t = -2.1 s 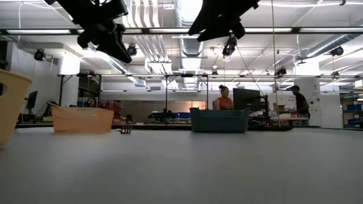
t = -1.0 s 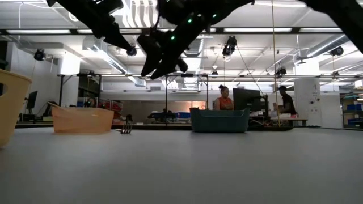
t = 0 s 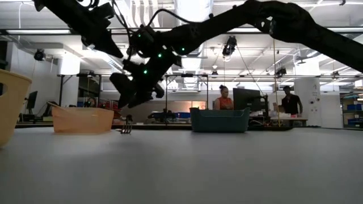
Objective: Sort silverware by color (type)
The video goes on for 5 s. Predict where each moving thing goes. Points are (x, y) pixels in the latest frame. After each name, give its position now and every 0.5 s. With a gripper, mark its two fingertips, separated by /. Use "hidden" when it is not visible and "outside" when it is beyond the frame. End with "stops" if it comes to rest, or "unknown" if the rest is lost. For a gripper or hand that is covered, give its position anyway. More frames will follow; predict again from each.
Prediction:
orange-handled metal fork: (125, 130) (126, 130) (144, 131) (154, 131) (155, 131) (155, 131) (155, 131) (155, 131) (155, 131) (154, 131) (152, 131)
robot's left gripper: (121, 57)/(122, 57) (121, 56)/(122, 56) (121, 57)/(121, 57) (121, 57)/(122, 57) (130, 59)/(130, 59) (144, 72)/(144, 72) (154, 98)/(153, 98) (155, 113)/(154, 113) (150, 126)/(146, 127) (148, 138)/(145, 138) (148, 138)/(148, 138)
robot's right gripper: (123, 105)/(131, 105) (123, 128)/(131, 127) (140, 134)/(147, 131) (176, 129)/(177, 127) (189, 109)/(189, 108) (192, 67)/(194, 69) (212, 52)/(212, 54) (224, 42)/(222, 44) (224, 42)/(222, 45) (225, 44)/(223, 46) (225, 46)/(223, 47)

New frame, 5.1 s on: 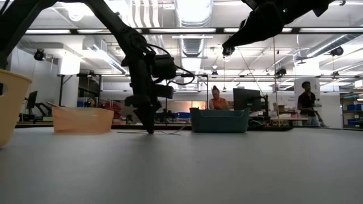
orange-handled metal fork: (151, 131) (164, 113) (184, 90) (197, 85) (211, 81) (215, 85) (205, 85) (194, 79) (192, 75) (195, 73) (199, 72)
robot's left gripper: (149, 137)/(149, 137) (167, 112)/(167, 112) (185, 89)/(185, 89) (204, 70)/(204, 70) (212, 74)/(212, 74) (216, 86)/(216, 86) (208, 83)/(208, 83) (192, 75)/(192, 75) (191, 74)/(191, 74) (194, 72)/(194, 72) (199, 68)/(199, 68)
robot's right gripper: (224, 45)/(223, 46) (224, 45)/(223, 46) (239, 38)/(236, 41) (241, 39)/(239, 42) (243, 58)/(245, 58) (237, 41)/(240, 42) (240, 46)/(247, 49) (231, 54)/(239, 58) (218, 53)/(226, 60) (211, 57)/(219, 65) (206, 60)/(213, 67)

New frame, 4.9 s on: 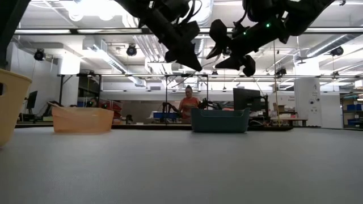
orange-handled metal fork: (197, 71) (209, 74) (222, 77) (231, 81) (233, 83) (225, 84) (216, 86) (216, 85) (215, 84) (215, 84) (210, 89)
robot's left gripper: (198, 69)/(198, 69) (200, 68)/(200, 68) (201, 66)/(202, 66) (205, 54)/(204, 51) (202, 44)/(200, 41) (202, 36)/(201, 33) (203, 40)/(200, 34) (206, 49)/(204, 44) (209, 53)/(208, 49) (210, 49)/(210, 49) (209, 56)/(209, 56)
robot's right gripper: (207, 59)/(215, 67) (208, 62)/(208, 62) (212, 61)/(212, 61) (217, 67)/(217, 67) (219, 69)/(219, 69) (207, 76)/(207, 76) (200, 70)/(200, 70) (200, 69)/(200, 69) (200, 69)/(200, 69) (200, 69)/(200, 69) (201, 70)/(202, 72)

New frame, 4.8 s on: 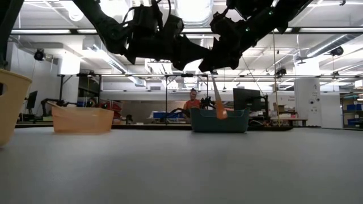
orange-handled metal fork: (215, 83) (202, 97) (197, 102) (197, 102) (197, 102) (196, 104) (197, 108) (200, 128) (199, 133) stops
robot's left gripper: (210, 51)/(210, 51) (201, 66)/(201, 66) (189, 73)/(189, 73) (189, 74)/(189, 74) (190, 75)/(190, 75) (191, 76)/(191, 76) (190, 81)/(190, 81) (189, 82)/(189, 82) (175, 78)/(175, 78) (148, 26)/(148, 26) (129, 13)/(129, 13)
robot's right gripper: (200, 69)/(201, 70) (206, 73)/(210, 74) (202, 76)/(208, 79) (193, 91)/(200, 93) (191, 91)/(197, 93) (190, 91)/(194, 92) (194, 95)/(197, 97) (194, 103)/(201, 106) (196, 109)/(202, 112) (192, 119)/(198, 120) (194, 132)/(202, 131)

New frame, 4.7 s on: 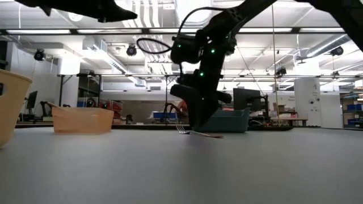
orange-handled metal fork: (199, 133) (198, 133) (198, 133) (201, 113) (216, 88) (217, 89) (218, 102) (219, 106) (220, 109) (220, 113) (220, 115)
robot's left gripper: (137, 18)/(137, 18) (128, 12)/(128, 12) (128, 12)/(128, 12) (128, 12)/(128, 12) (128, 13)/(128, 13) (131, 17)/(131, 17) stops
robot's right gripper: (193, 125)/(201, 125) (194, 133)/(201, 132) (195, 138)/(196, 138) (197, 117)/(197, 117) (214, 82)/(214, 82) (214, 89)/(214, 89) (214, 104)/(214, 104) (215, 105)/(214, 105) (215, 108)/(215, 108) (214, 112)/(214, 112) (215, 118)/(215, 118)

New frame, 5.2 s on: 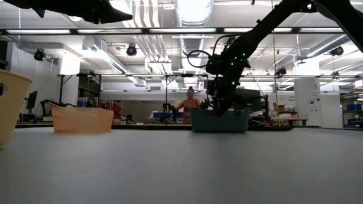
robot's left gripper: (132, 19)/(132, 19) (132, 19)/(132, 19) (131, 42)/(131, 42) (103, 71)/(103, 71) (81, 92)/(81, 92) (76, 103)/(77, 103) (79, 106)/(80, 106) (77, 111)/(79, 111) (76, 114)/(78, 114) stops
robot's right gripper: (215, 118)/(215, 118) (216, 116)/(214, 114) (215, 94)/(216, 95) (220, 95)/(220, 95) (214, 79)/(214, 79) (216, 75)/(216, 75) stops

